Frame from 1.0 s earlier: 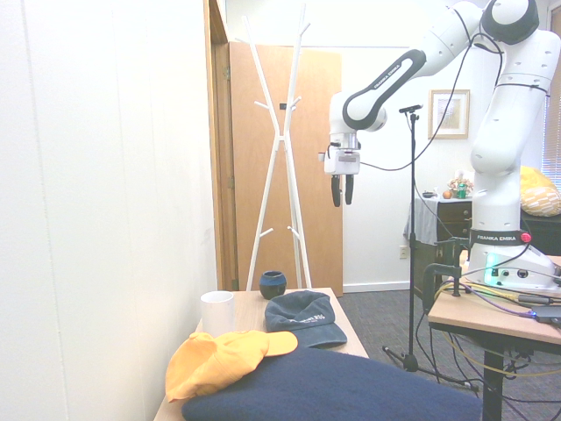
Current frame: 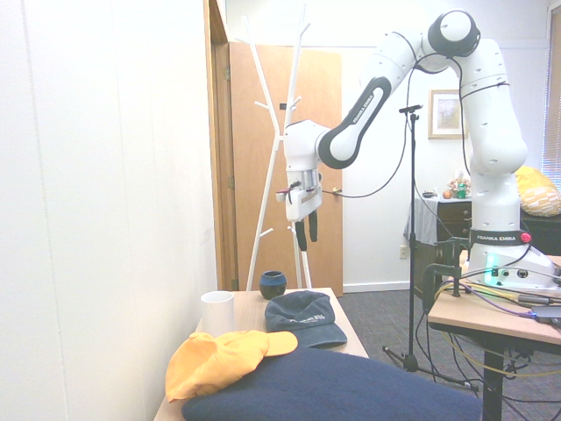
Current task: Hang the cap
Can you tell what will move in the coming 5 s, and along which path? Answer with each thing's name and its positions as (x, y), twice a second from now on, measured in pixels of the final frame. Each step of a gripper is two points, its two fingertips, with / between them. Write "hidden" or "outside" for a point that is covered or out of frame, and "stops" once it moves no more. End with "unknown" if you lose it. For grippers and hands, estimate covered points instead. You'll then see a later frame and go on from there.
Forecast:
dark blue baseball cap: (304, 319) (304, 319) (304, 319) (304, 319) (304, 319) (302, 314) (290, 277) (290, 205) (303, 132) (304, 106) (302, 122)
robot gripper: (304, 251)/(314, 242) (291, 291)/(303, 279) (289, 307)/(302, 294) (292, 308)/(305, 295) (295, 307)/(304, 297) (295, 294)/(299, 291) (285, 242)/(288, 239) (291, 166)/(294, 163) (303, 95)/(306, 94) (306, 70)/(310, 69) (301, 88)/(305, 87)

